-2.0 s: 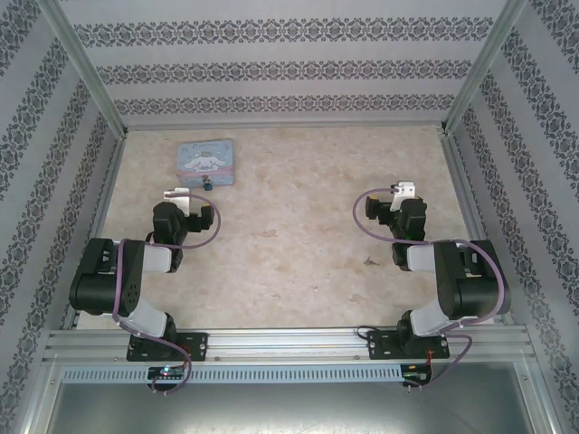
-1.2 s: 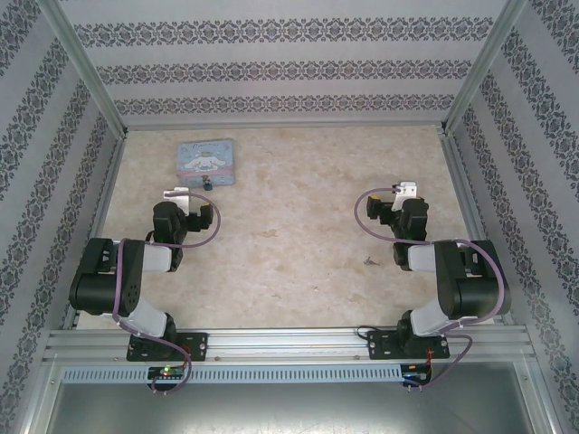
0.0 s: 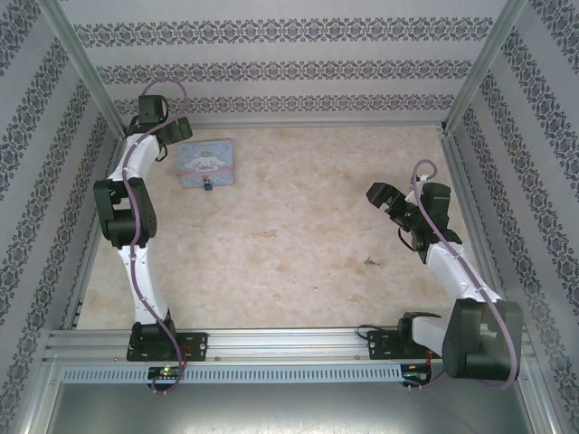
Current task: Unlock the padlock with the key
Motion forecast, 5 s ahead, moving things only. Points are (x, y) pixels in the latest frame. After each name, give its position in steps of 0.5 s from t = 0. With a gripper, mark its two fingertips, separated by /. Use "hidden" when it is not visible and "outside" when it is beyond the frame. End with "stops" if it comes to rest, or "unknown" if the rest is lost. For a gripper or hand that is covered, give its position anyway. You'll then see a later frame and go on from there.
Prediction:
blue cartoon tin box: (206, 164) (209, 165) (266, 197) (297, 217) (292, 221) (287, 224) stops
small teal padlock: (208, 185) (209, 186) (272, 219) (305, 241) (295, 246) (289, 250) stops
robot's left gripper: (155, 137)/(183, 129) (184, 144)/(208, 134) (246, 197)/(270, 188) (235, 193)/(260, 181) (236, 206)/(261, 194) (240, 208)/(265, 196) (232, 209)/(257, 198) (237, 219)/(262, 207) (248, 221)/(274, 211) stops
robot's right gripper: (371, 189)/(389, 204) (370, 196)/(388, 212) (335, 189)/(355, 200) (324, 192)/(345, 203) (304, 202)/(325, 211) (297, 218)/(322, 226) (354, 207)/(376, 223) (354, 232)/(377, 243) (353, 242)/(377, 252) (353, 245)/(376, 256) (343, 250)/(367, 259)

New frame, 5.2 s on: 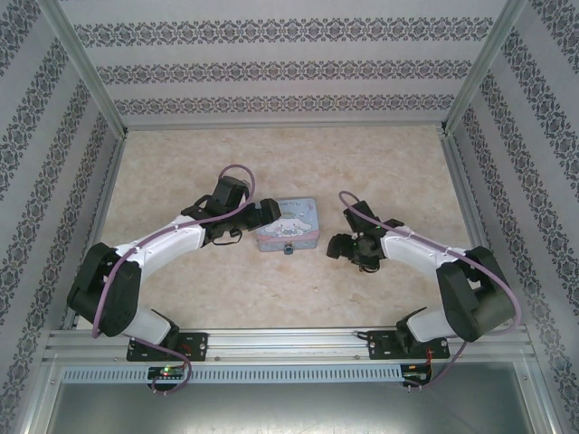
robot's left gripper: (251, 224)/(277, 214) (251, 223)/(277, 213) (251, 224)/(277, 214) (251, 226)/(277, 217) (252, 226)/(278, 216) (252, 226)/(278, 216) (258, 223)/(283, 213) (271, 222)/(287, 202) (282, 212)/(287, 192) (290, 208)/(291, 190) (292, 202)/(291, 189)
robot's right gripper: (333, 254)/(358, 262) (326, 250)/(349, 260) (345, 259)/(364, 269) (352, 264)/(363, 269) (356, 266)/(363, 269) (359, 267)/(360, 267) (326, 239)/(326, 239) (315, 228)/(315, 228) (306, 208)/(307, 208) (295, 197)/(295, 198) (292, 196)/(292, 197)

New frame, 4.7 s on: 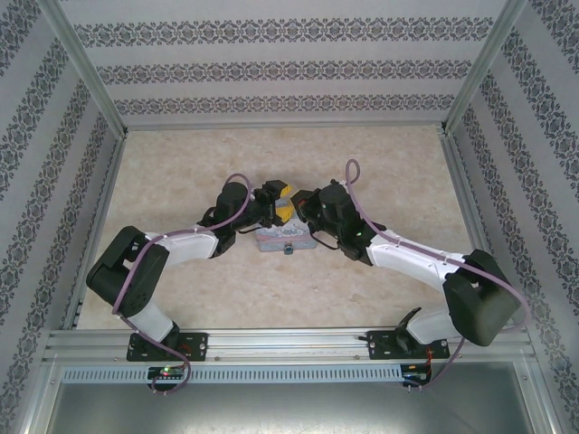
small keys on ring: (289, 202) (291, 202) (292, 202) (293, 203) (293, 202) (293, 203) (295, 196) (296, 186) (289, 187) (281, 189) (286, 187)
robot's left gripper: (292, 206)/(292, 189) (291, 202)/(290, 191) (291, 200)/(290, 194) (290, 198)/(290, 195) (290, 198)/(290, 198) (288, 199)/(288, 198) (293, 185)/(293, 185) (293, 176)/(293, 176) (289, 176)/(289, 176) (276, 183)/(277, 183) (284, 179)/(284, 179)
robot's right gripper: (292, 197)/(292, 198) (294, 198)/(295, 198) (296, 200)/(296, 200) (297, 201)/(297, 202) (298, 200)/(298, 201) (309, 190)/(315, 206) (311, 185)/(322, 204) (309, 173)/(319, 194) (302, 169)/(311, 190) (291, 167)/(303, 187) (305, 179)/(314, 194)

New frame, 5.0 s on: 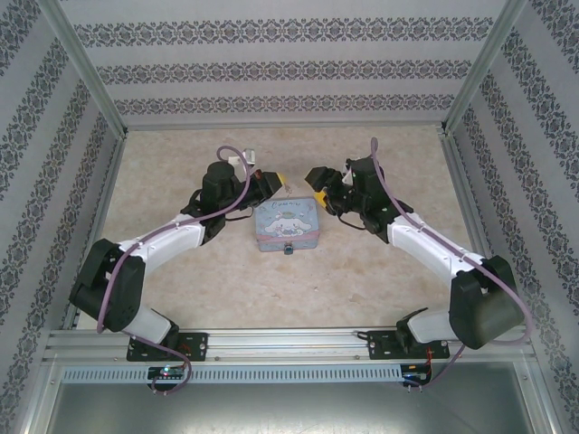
small keys on ring: (287, 187) (295, 185) (294, 181) (294, 181) (295, 180) (295, 181) (301, 193) hidden hidden hidden hidden
robot's left gripper: (284, 180)/(284, 180) (292, 173)/(292, 173) (291, 170)/(291, 170) (290, 169)/(290, 169) (290, 168)/(290, 167) (283, 178)/(290, 167) (279, 185)/(288, 168) (282, 196)/(287, 179) (292, 202)/(297, 189) (296, 198)/(298, 192) (297, 194)/(297, 193)
robot's right gripper: (305, 179)/(314, 194) (307, 177)/(313, 187) (306, 168)/(308, 176) (295, 172)/(297, 178) (294, 177)/(294, 178) (298, 180)/(298, 181) (304, 196)/(304, 196) (304, 202)/(305, 202) (298, 199)/(298, 198) stops

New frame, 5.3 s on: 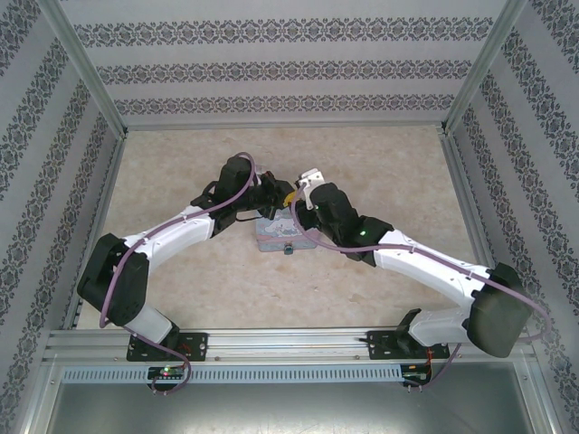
small keys on ring: hidden (301, 196) (307, 185) (304, 173) (301, 171) (299, 172) (297, 173) stops
robot's left gripper: (297, 193)/(298, 193) (303, 187)/(303, 186) (308, 174)/(308, 174) (303, 159)/(303, 159) (299, 157)/(300, 157) (297, 159)/(298, 159) stops
robot's right gripper: (295, 200)/(308, 194) (325, 178)/(342, 186) (317, 166)/(325, 178) (316, 159)/(318, 166) (303, 163)/(304, 168) (300, 163)/(301, 168) (298, 166)/(299, 170) stops

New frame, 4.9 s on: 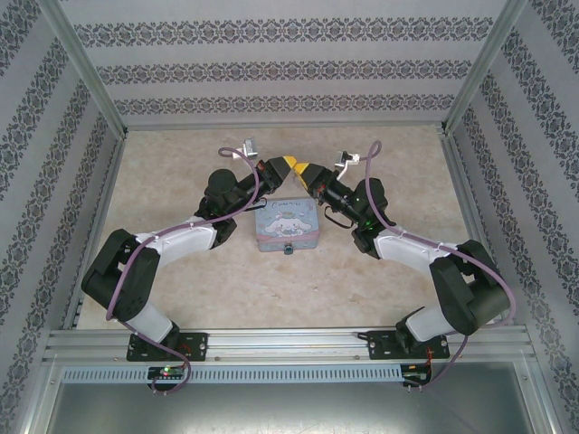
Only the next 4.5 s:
blue cartoon tin box: (287, 224) (287, 224) (287, 224) (287, 224) (287, 224) (288, 223) (290, 220) (293, 216) (296, 213) (299, 210)
small teal padlock: (289, 250) (289, 250) (289, 250) (289, 250) (289, 250) hidden hidden (291, 243) (292, 240) (294, 237)
small keys on ring: (294, 175) (295, 181) (299, 191) (304, 200) (301, 206) (298, 209) (298, 211) stops
robot's left gripper: (294, 160)/(294, 160) (293, 167)/(294, 167) (279, 165)/(285, 156) (255, 209)/(276, 200) (254, 256)/(279, 254) (268, 257)/(292, 261) (278, 250)/(300, 256) (281, 246)/(301, 253) (287, 240)/(306, 248) (295, 236)/(313, 242)
robot's right gripper: (296, 167)/(296, 167) (298, 173)/(298, 174) (300, 179)/(300, 180) (307, 190)/(307, 190) (302, 201)/(302, 201) (299, 204)/(299, 205) (300, 206)/(301, 206) stops

